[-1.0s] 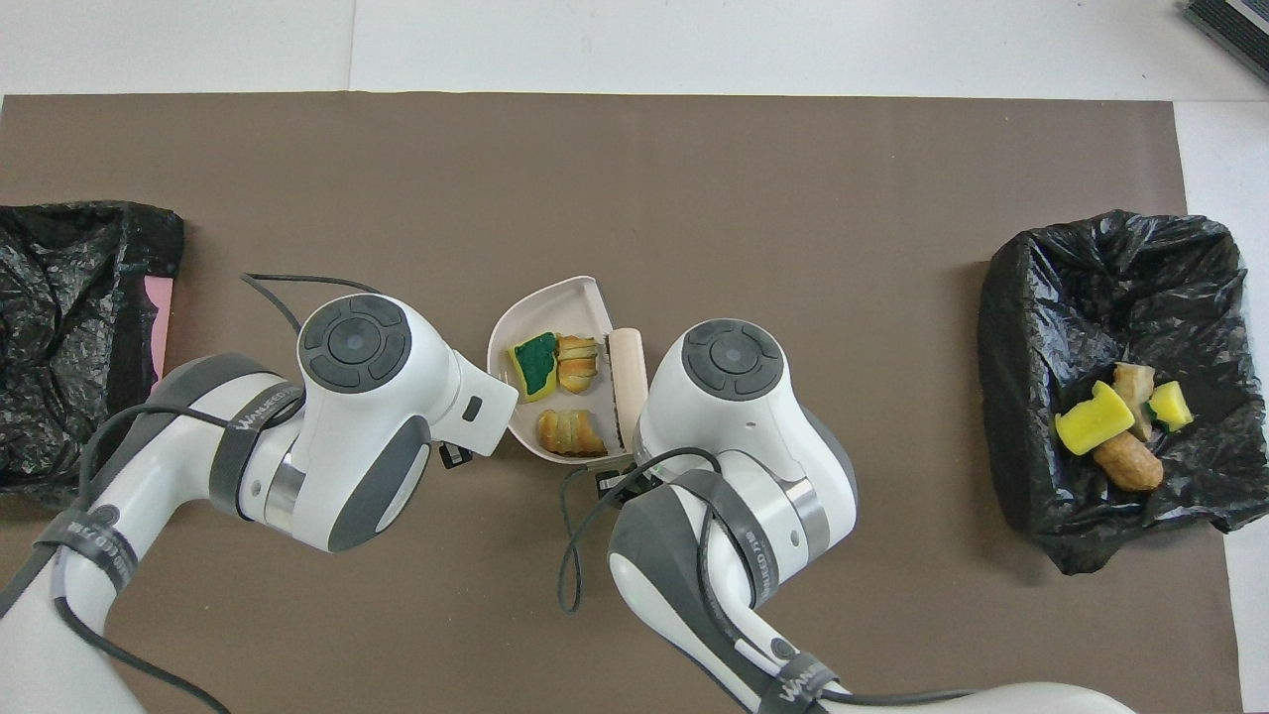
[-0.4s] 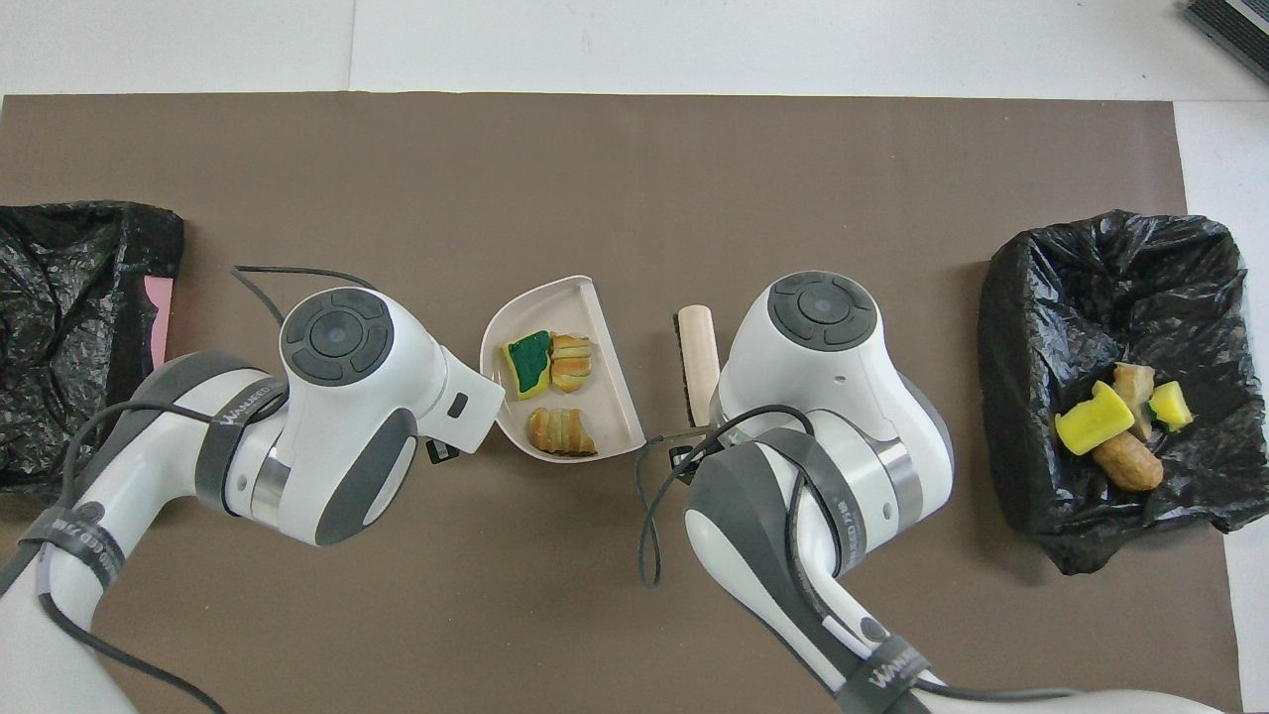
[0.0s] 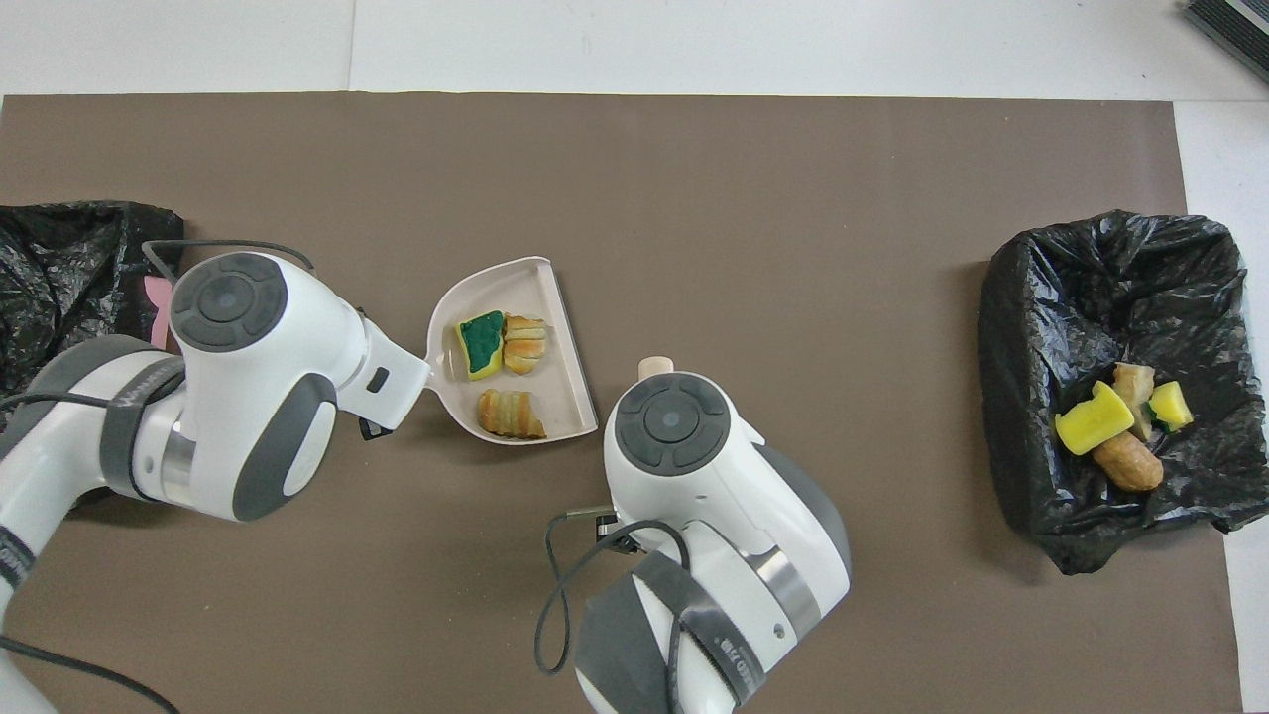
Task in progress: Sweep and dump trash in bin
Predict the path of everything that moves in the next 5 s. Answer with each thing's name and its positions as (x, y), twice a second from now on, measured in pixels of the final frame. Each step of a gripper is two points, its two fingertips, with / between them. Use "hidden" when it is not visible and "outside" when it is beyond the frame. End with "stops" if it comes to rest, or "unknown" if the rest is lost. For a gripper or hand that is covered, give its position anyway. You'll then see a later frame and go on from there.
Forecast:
beige dustpan: (490, 355) (343, 323) (180, 295) (74, 314) (9, 374) hidden hidden hidden hidden (36, 317) (169, 270)
beige hand brush: (664, 486) (623, 528) (581, 567) stops
green and yellow sponge: (480, 343) (327, 318) (161, 296) hidden hidden hidden hidden (10, 325) (8, 329) hidden hidden
striped pastry piece: (523, 343) (376, 311) (215, 283) (83, 298) hidden (57, 351) (58, 350) (59, 349) (60, 349) hidden (60, 349)
golden croissant piece: (512, 413) (375, 386) (225, 362) (92, 386) hidden (6, 418) (10, 406) (17, 383) (18, 381) hidden (18, 381)
robot's left gripper: (387, 394)/(381, 370) (198, 371)/(186, 346) outside outside outside outside outside outside outside outside (92, 356)/(66, 335)
robot's right gripper: (678, 544)/(655, 546) (614, 610)/(593, 611) (593, 621)/(572, 622) (614, 611)/(539, 616) (661, 514)/(572, 509) (800, 396)/(706, 398) (966, 315)/(866, 337) (1045, 321)/(939, 337) (1234, 319)/(1115, 323) (1254, 345)/(1139, 337) (1244, 354)/(1130, 346)

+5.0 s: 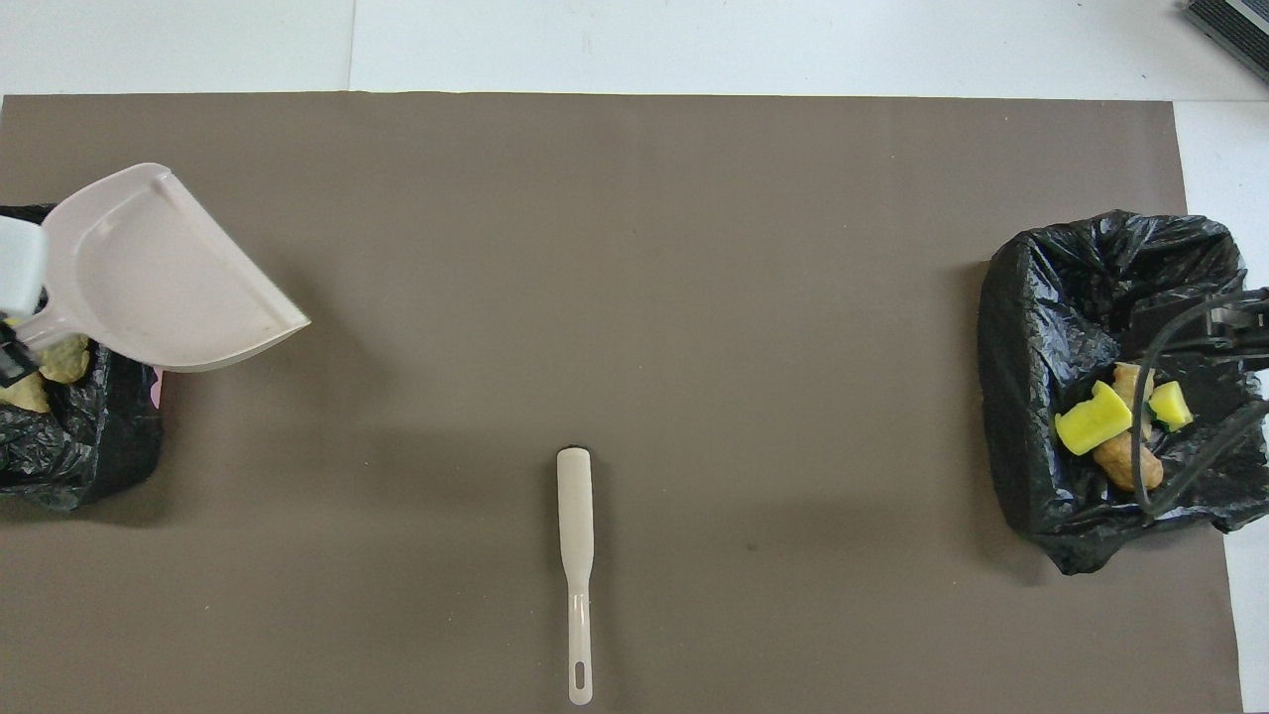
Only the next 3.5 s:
beige dustpan: (153, 274) (332, 238) (541, 227) (557, 233) (557, 245) stops
robot's left gripper: (67, 358)/(42, 336) (336, 320)/(309, 310) (548, 300)/(523, 300) (567, 306)/(543, 307) (573, 313)/(533, 314) (484, 275)/(398, 274) (248, 286)/(140, 272) (110, 344)/outside

